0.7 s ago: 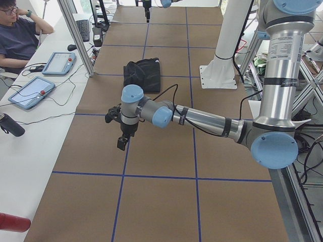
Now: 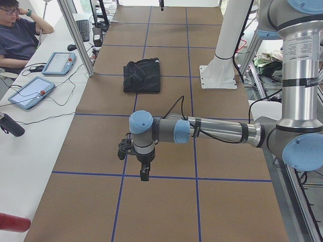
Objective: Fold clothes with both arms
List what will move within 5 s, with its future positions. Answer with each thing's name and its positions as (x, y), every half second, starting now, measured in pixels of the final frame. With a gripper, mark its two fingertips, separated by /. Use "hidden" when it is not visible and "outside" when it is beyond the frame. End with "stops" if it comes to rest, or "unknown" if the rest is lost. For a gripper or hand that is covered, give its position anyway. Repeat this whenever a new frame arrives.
robot's right gripper: (163, 11)/(161, 6) (164, 10)/(162, 6) (164, 11)/(162, 6) (165, 11)/(163, 6) (167, 7)/(166, 2) stops

